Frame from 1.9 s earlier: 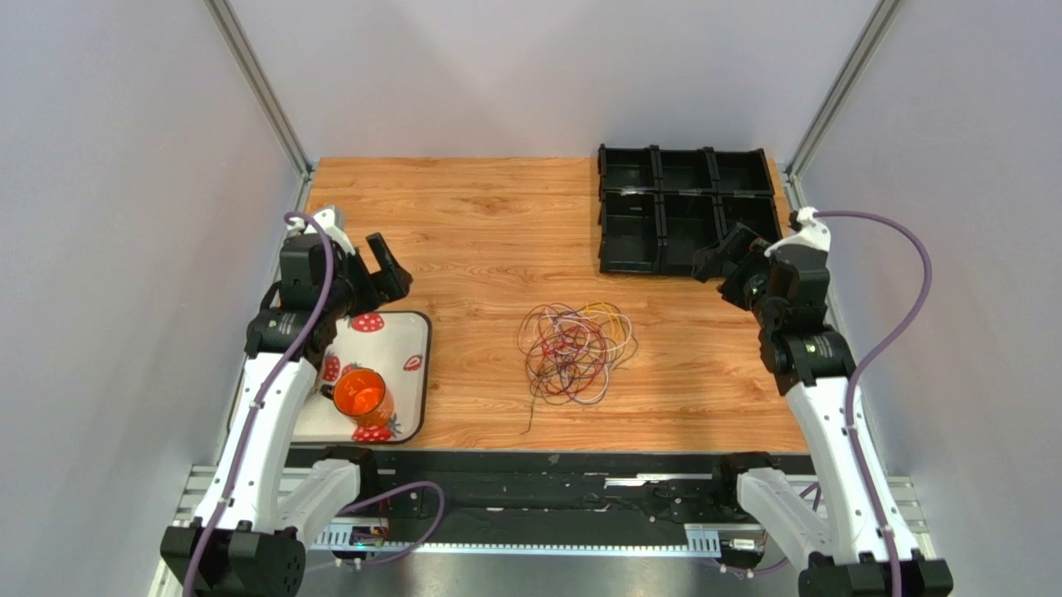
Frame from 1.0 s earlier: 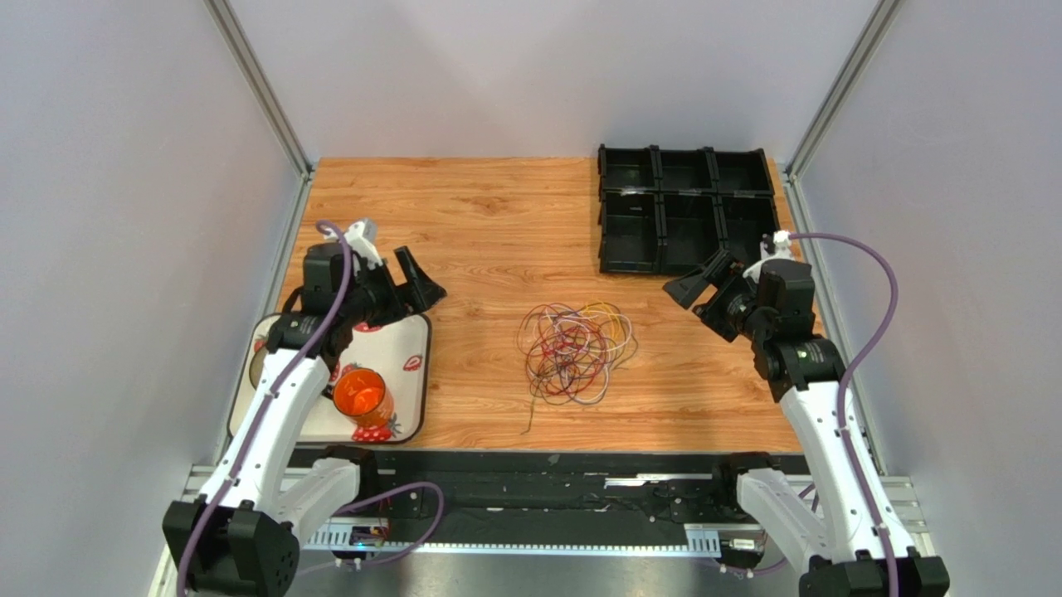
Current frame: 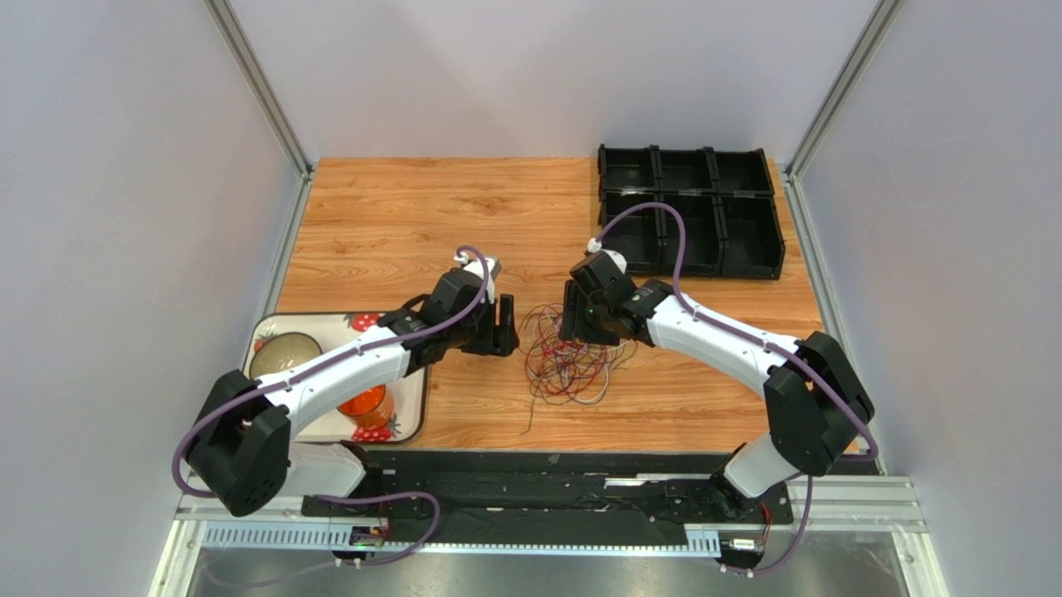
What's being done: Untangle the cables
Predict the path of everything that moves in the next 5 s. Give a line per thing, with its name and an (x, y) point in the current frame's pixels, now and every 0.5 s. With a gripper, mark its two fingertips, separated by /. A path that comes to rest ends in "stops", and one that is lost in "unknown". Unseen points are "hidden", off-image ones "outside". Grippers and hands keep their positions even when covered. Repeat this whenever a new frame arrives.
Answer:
yellow cable: (597, 330) (597, 330) (597, 330) (597, 330) (597, 330) (597, 330) (599, 274) (622, 215) (628, 206) (596, 293) (570, 364)
robot's left gripper: (488, 339)/(518, 343) (508, 351)/(535, 359) (518, 358)/(545, 367) (538, 347)/(565, 357) (539, 349)/(567, 359) (539, 359)/(566, 369) (544, 357)/(570, 366) (543, 354)/(569, 363) (535, 355)/(563, 365) (504, 321)/(543, 332) (441, 328)/(485, 341)
robot's right gripper: (562, 336)/(586, 339) (569, 324)/(590, 325) (577, 323)/(597, 323) (609, 304)/(629, 306) (605, 309)/(615, 310) (604, 315)/(604, 315) (601, 257)/(601, 257) (650, 188)/(650, 188) (678, 140)/(678, 140) (610, 270)/(610, 270) (590, 318)/(615, 322)

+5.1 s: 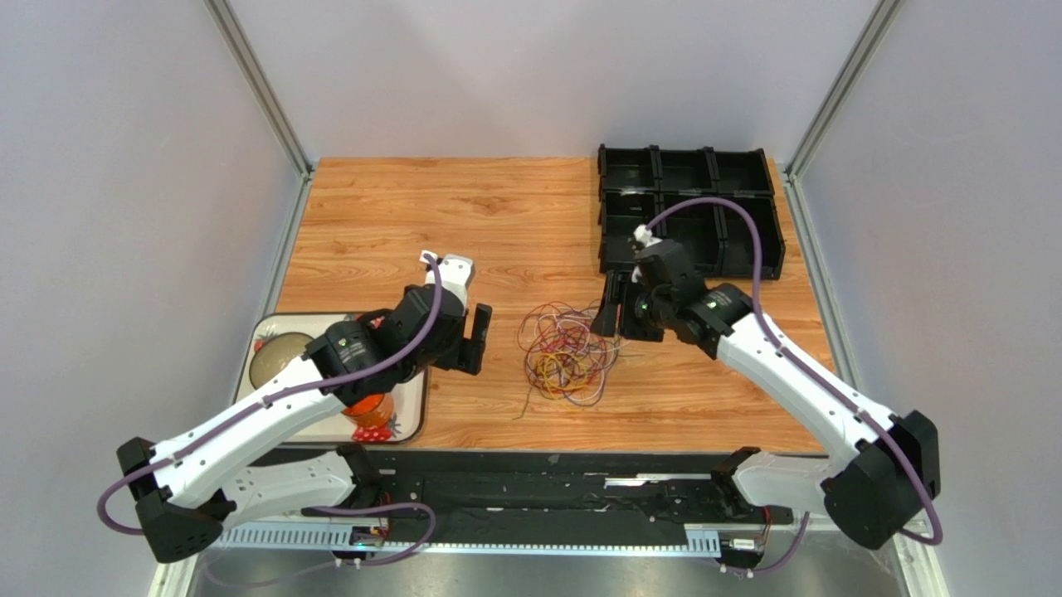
yellow cable: (566, 373) (566, 373) (564, 377) (564, 378) (564, 376) hidden (611, 196) (625, 162) (631, 150) (625, 160) (625, 167)
robot's left gripper: (439, 333)/(483, 346) (417, 343)/(462, 357) (402, 341)/(448, 353) (404, 341)/(449, 354) (404, 341)/(449, 354) (402, 341)/(448, 353) (385, 341)/(431, 352) (364, 338)/(412, 345) (373, 338)/(420, 346) stops
robot's right gripper: (592, 330)/(618, 332) (561, 382)/(583, 377) (570, 380)/(586, 374) (572, 374)/(580, 370) (578, 372)/(578, 372) (587, 277)/(587, 277) (632, 200)/(632, 200) (654, 139)/(654, 139) (654, 125)/(654, 125) (643, 139)/(643, 139) (632, 134)/(650, 142)

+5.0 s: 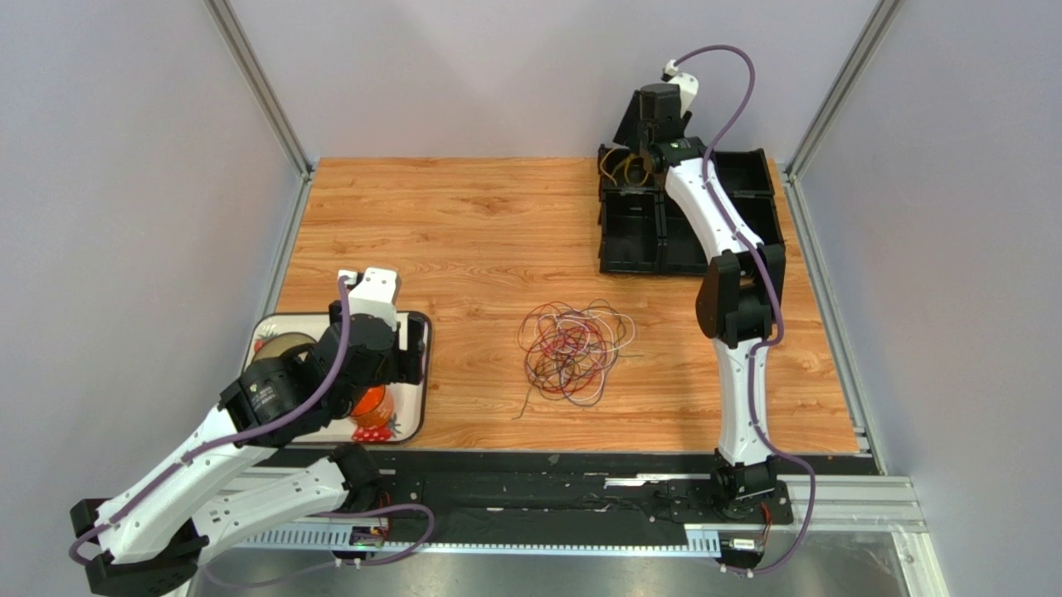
red cable: (566, 348) (566, 348) (566, 348) (567, 349) (568, 351) (568, 352) (570, 348) (556, 327) (526, 353) stops
dark brown cable: (571, 353) (571, 353) (571, 353) (571, 353) (571, 353) (571, 353) (571, 348) (566, 333) (544, 352) stops
robot's left gripper: (376, 337)/(423, 346) (377, 338)/(424, 346) (417, 339)/(462, 352) (513, 347)/(549, 364) (555, 349)/(588, 365) (565, 351)/(586, 362) (577, 352)/(577, 352) (547, 279)/(547, 279) (495, 330)/(524, 339) (526, 325)/(555, 334) (547, 334)/(574, 343)
robot's right gripper: (628, 133)/(654, 143) (620, 142)/(646, 152) (603, 249)/(631, 254) (636, 307)/(667, 318) (636, 333)/(665, 343) (632, 336)/(661, 345) (631, 338)/(660, 346) (628, 339)/(656, 346) (619, 355)/(638, 360) (607, 373)/(623, 377) (607, 372)/(619, 376)

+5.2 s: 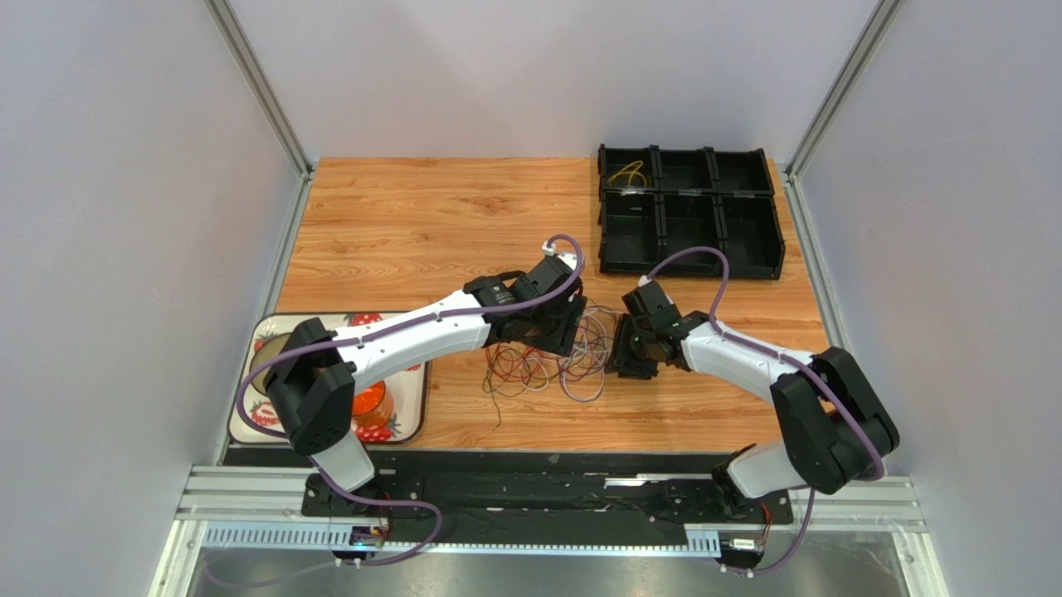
blue cable: (581, 350) (581, 350) (581, 350) (584, 350) (600, 343) (618, 323) (633, 288) (658, 249) (699, 217) (743, 178) (751, 222)
white cable: (576, 350) (576, 350) (576, 350) (577, 350) (582, 349) (584, 346) (583, 340) (582, 336) (582, 334) (581, 326) (565, 334)
robot's left gripper: (545, 339)/(571, 347) (546, 339)/(571, 347) (543, 343)/(568, 351) (541, 346)/(565, 354) (558, 349)/(582, 358) (598, 362)/(619, 370) (599, 359)/(619, 366) (595, 355)/(615, 362) (591, 358)/(610, 365) (570, 345)/(598, 355) (539, 336)/(573, 346)
robot's right gripper: (606, 370)/(617, 374) (605, 359)/(615, 362) (605, 367)/(612, 369) (609, 368)/(609, 368) (625, 351)/(625, 351) (634, 316)/(634, 316) (643, 280)/(643, 280) (676, 220)/(676, 220) (745, 140)/(745, 140) (857, 59)/(857, 59) (858, 64)/(858, 64)

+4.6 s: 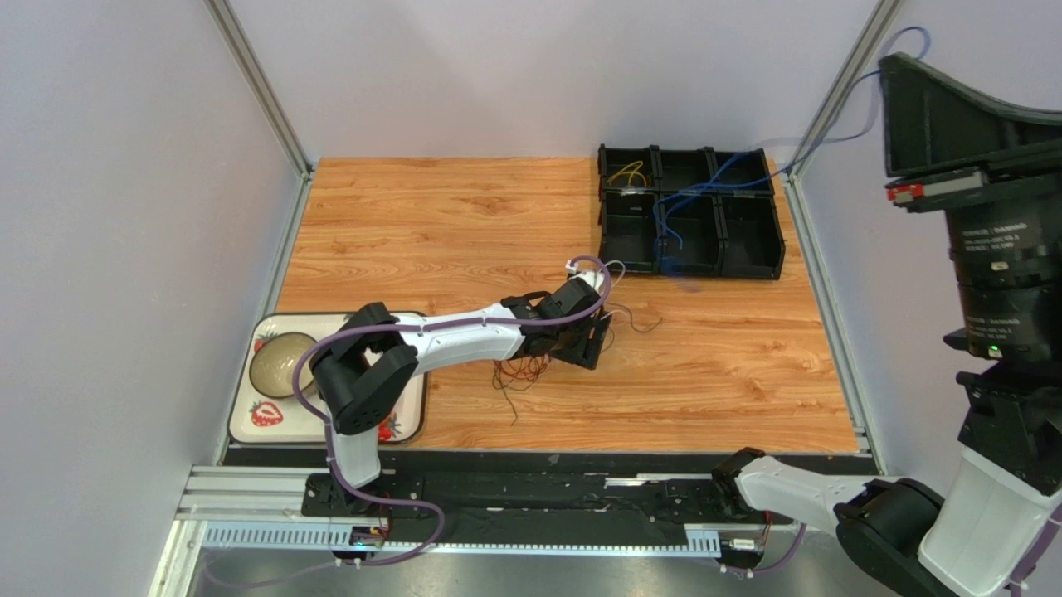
blue cable: (750, 172) (752, 231) (702, 191) (685, 198) (668, 185) (675, 155) (675, 138) (675, 113) (679, 123) (679, 149) (678, 160)
white cable: (581, 325) (562, 336) stops
dark brown cable: (561, 343) (544, 339) (540, 338) stops
robot's left gripper: (564, 347)/(595, 357) (538, 334)/(573, 343) (529, 311)/(568, 326) (496, 379)/(532, 396) (419, 333)/(462, 349) (371, 344)/(417, 355) (372, 340)/(421, 350) stops
robot's right gripper: (885, 53)/(885, 53) (835, 70)/(835, 70) (765, 86)/(765, 86) (731, 90)/(731, 90) (720, 76)/(720, 76) (711, 24)/(711, 24) outside outside outside (729, 17)/(729, 17) (722, 66)/(722, 66)

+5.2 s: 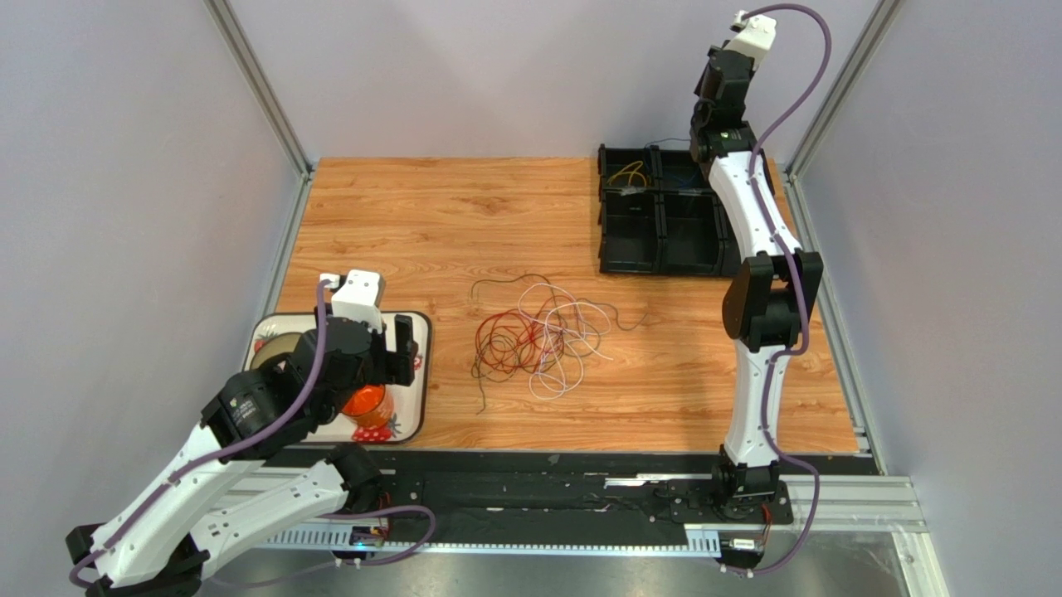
robot's left gripper: (367, 337)/(416, 345) (367, 337)/(416, 345) (367, 337)/(416, 345) (367, 337)/(416, 345) (367, 337)/(415, 345) (367, 337)/(416, 345) (369, 338)/(417, 346) (368, 338)/(416, 346) (367, 338)/(415, 346) (370, 338)/(418, 347) (404, 340)/(448, 351)
robot's right gripper: (730, 68)/(730, 68) (738, 53)/(738, 53) (745, 57)/(745, 57) (725, 74)/(725, 74) (694, 101)/(694, 101) (682, 121)/(682, 121) (675, 141)/(675, 141) (673, 152)/(681, 155) (678, 123)/(695, 129) (649, 174)/(668, 180) (625, 277)/(644, 281)

